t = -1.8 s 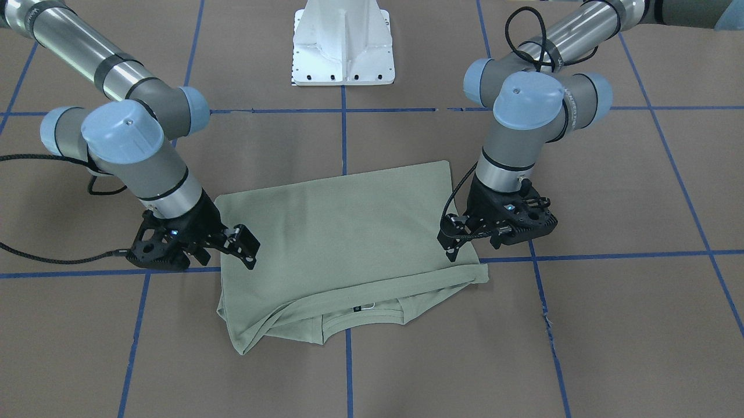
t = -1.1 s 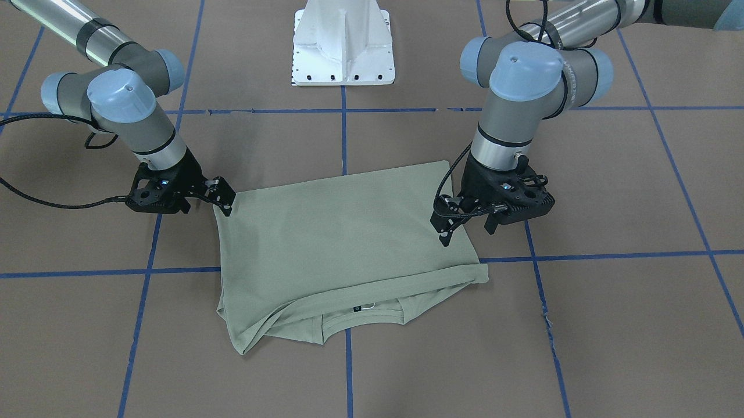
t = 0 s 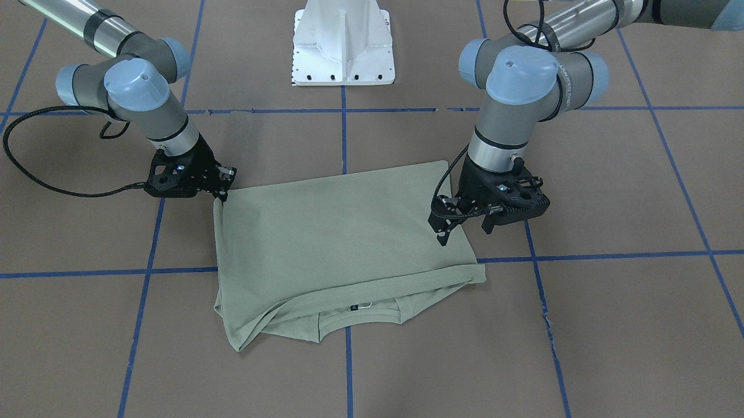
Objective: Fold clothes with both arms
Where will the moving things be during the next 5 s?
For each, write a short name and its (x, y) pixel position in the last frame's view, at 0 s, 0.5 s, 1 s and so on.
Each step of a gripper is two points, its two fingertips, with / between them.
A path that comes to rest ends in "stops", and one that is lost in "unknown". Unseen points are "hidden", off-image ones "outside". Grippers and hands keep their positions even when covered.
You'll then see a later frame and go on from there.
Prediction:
green t-shirt: (339, 250) (303, 218) (266, 186) (263, 183) (260, 180) (259, 179) (259, 179) (259, 179) (259, 179) (275, 189) (298, 203)
robot's left gripper: (484, 232)/(443, 242) (477, 228)/(436, 238) (466, 220)/(425, 229) (455, 212)/(415, 219) (426, 172)/(390, 179) (396, 136)/(364, 145) (393, 139)/(364, 149) (389, 145)/(362, 155) (381, 150)/(368, 154) (383, 163)/(382, 163) (422, 207)/(420, 207)
robot's right gripper: (224, 199)/(222, 199) (195, 156)/(193, 156) (188, 94)/(186, 94) (196, 74)/(177, 76) (185, 95)/(148, 100) (168, 106)/(131, 112) (169, 108)/(131, 114) (168, 108)/(130, 114) (167, 108)/(129, 114) (165, 110)/(127, 115) (156, 111)/(118, 116)

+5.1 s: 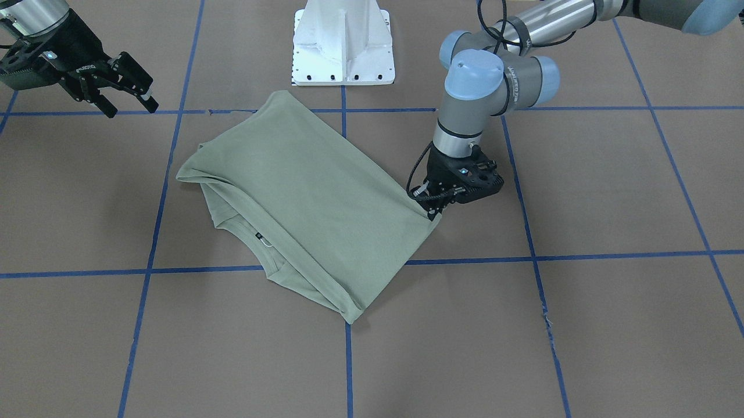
green t-shirt: (308, 207) (326, 228) (343, 249) (358, 267) stops
robot's left gripper: (433, 219)/(432, 220) (464, 290)/(463, 291) (437, 349)/(435, 349) (441, 362)/(425, 366) (468, 357)/(423, 366) (499, 297)/(457, 301) (514, 239)/(473, 238) (513, 233)/(472, 232) stops
robot's right gripper: (155, 111)/(117, 116) (156, 111)/(118, 116) (155, 111)/(116, 117) (151, 112)/(113, 117) (173, 134)/(134, 138) (246, 168)/(200, 170) (307, 187)/(264, 196) (319, 192)/(281, 204) (315, 194)/(277, 206) (310, 195)/(273, 206) (300, 201)/(262, 211)

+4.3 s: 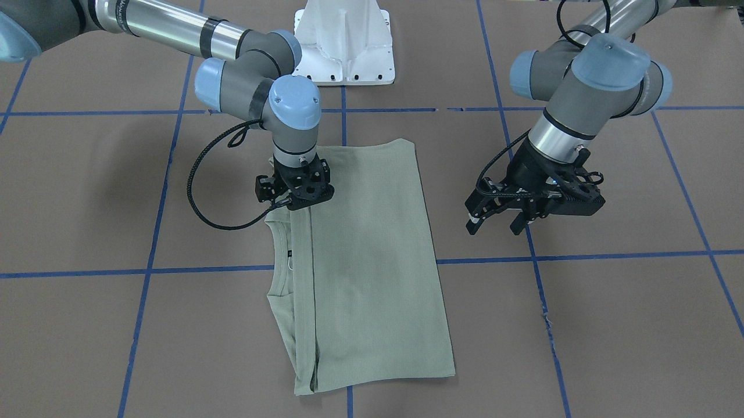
robot's left gripper: (511, 233)/(471, 231) (509, 231)/(468, 230) (507, 230)/(466, 228) (504, 228)/(463, 225) (503, 227)/(462, 225) (504, 228)/(463, 226) (503, 228)/(462, 225) (502, 228)/(461, 225) (501, 227)/(460, 225) (499, 226)/(459, 223) (495, 217)/(453, 212)
robot's right gripper: (312, 194)/(274, 205) (307, 197)/(269, 207) (287, 207)/(248, 217) (259, 215)/(218, 225) (281, 220)/(239, 231) (297, 227)/(257, 239) (293, 226)/(253, 237) (281, 232)/(241, 243) (253, 241)/(211, 252) (254, 246)/(209, 257) (281, 267)/(237, 282)

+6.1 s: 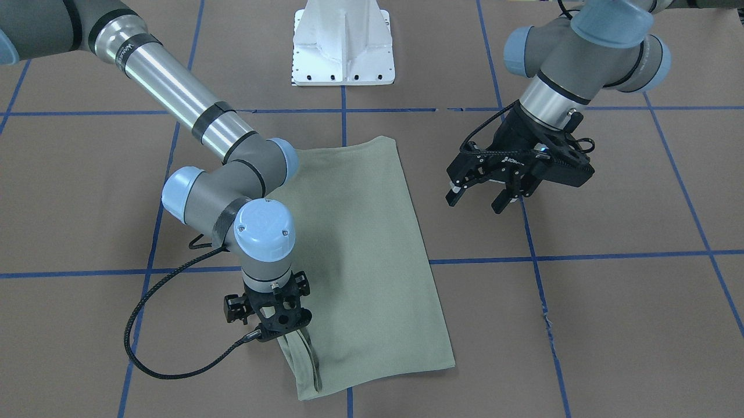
robot's left gripper: (493, 211)/(450, 203) (492, 211)/(449, 203) (492, 211)/(450, 203) (491, 207)/(448, 199) (491, 203)/(449, 193) (490, 197)/(447, 187) (453, 176)/(414, 172) (407, 148)/(375, 154) (393, 139)/(364, 151) stops
robot's right gripper: (289, 305)/(246, 320) (292, 319)/(247, 335) (297, 324)/(251, 340) (294, 328)/(249, 344) (274, 344)/(226, 360) (269, 348)/(220, 363) (278, 323)/(227, 340) (260, 272)/(209, 289) (243, 251)/(192, 264) stops

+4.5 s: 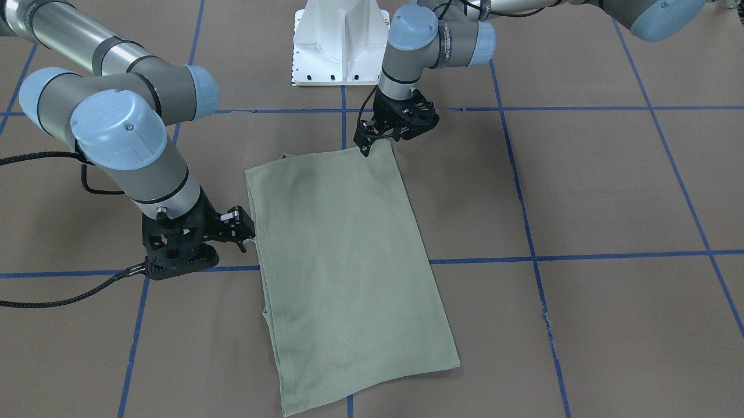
green t-shirt: (346, 274) (346, 274) (347, 273) (347, 268) (348, 264) (349, 260) (350, 257) stops
robot's left gripper: (394, 141)/(365, 154) (394, 142)/(367, 155) (391, 148)/(372, 157) (383, 151)/(378, 153) (380, 146)/(378, 147) (376, 129)/(374, 129) (375, 126)/(373, 127) stops
robot's right gripper: (242, 249)/(190, 261) (241, 249)/(189, 262) (244, 250)/(192, 263) (243, 251)/(192, 263) (246, 245)/(196, 256) (283, 197)/(241, 201) (299, 168)/(261, 164) (298, 152)/(262, 143) (293, 153)/(258, 144) (289, 154)/(255, 146) (283, 154)/(265, 150)

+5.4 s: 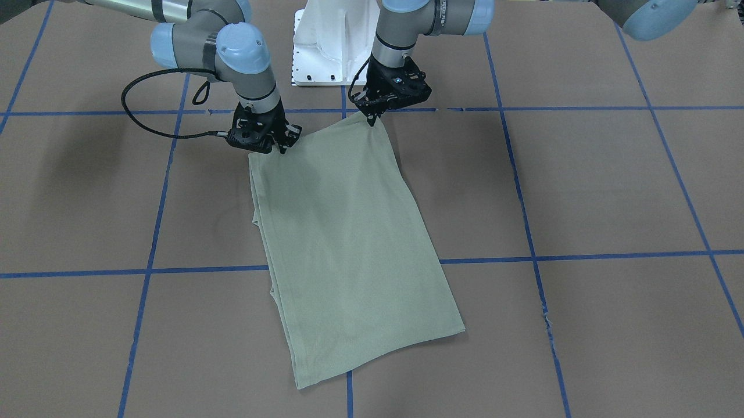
green t-shirt: (350, 252) (352, 235) (354, 217) (355, 201) (355, 187) (362, 198) (371, 217) (373, 224) stops
robot's left gripper: (373, 124)/(371, 124) (372, 123)/(370, 123) (370, 105)/(368, 106) (369, 71)/(367, 71) (376, 61)/(374, 62) (394, 95)/(392, 95) (414, 141)/(412, 141) (426, 172)/(423, 173) (481, 234)/(455, 244) (513, 247)/(473, 261) (568, 261)/(522, 271)
robot's right gripper: (284, 152)/(273, 149) (282, 151)/(281, 150) (285, 138)/(284, 138) (290, 100)/(289, 100) (293, 85)/(292, 85) (306, 131)/(305, 131) (329, 194)/(327, 193) (339, 229)/(338, 228) (344, 264)/(337, 262) (351, 284)/(318, 273) (373, 243)/(330, 240)

